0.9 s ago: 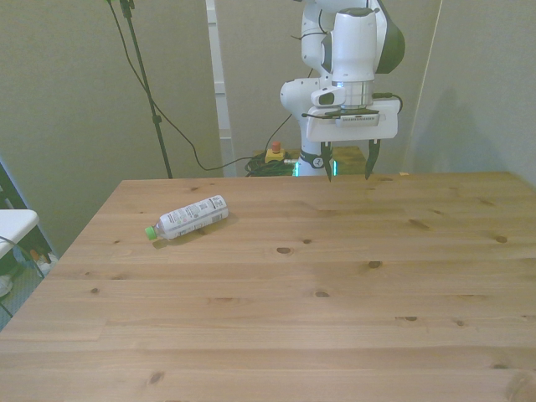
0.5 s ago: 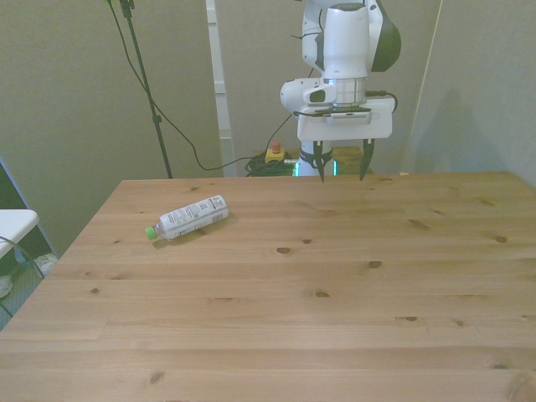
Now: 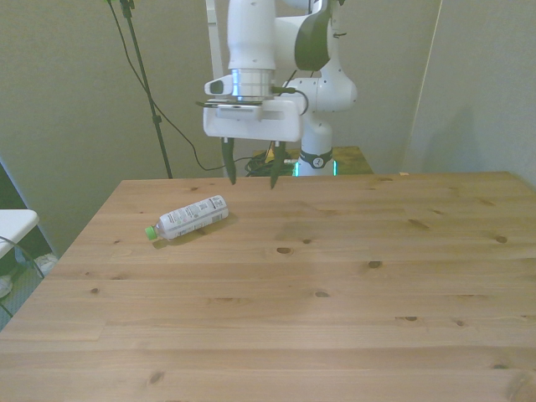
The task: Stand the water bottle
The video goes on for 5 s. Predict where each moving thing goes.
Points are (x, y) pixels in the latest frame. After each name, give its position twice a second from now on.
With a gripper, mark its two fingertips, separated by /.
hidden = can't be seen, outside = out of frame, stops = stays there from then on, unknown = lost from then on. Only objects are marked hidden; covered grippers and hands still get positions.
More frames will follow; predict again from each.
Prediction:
water bottle with green cap: (190, 218) (190, 218) (190, 218) (190, 218) (190, 218) (192, 216) (196, 215) (211, 214) (247, 224) (304, 250) (330, 263)
robot gripper: (234, 184)/(271, 188) (170, 206)/(199, 216) (148, 222)/(172, 234) (144, 230)/(166, 242) (146, 236)/(164, 245) (152, 240)/(165, 246) (159, 240)/(170, 244) (178, 217)/(193, 219) (221, 203)/(241, 205) (287, 223)/(312, 226) (317, 236)/(342, 239)

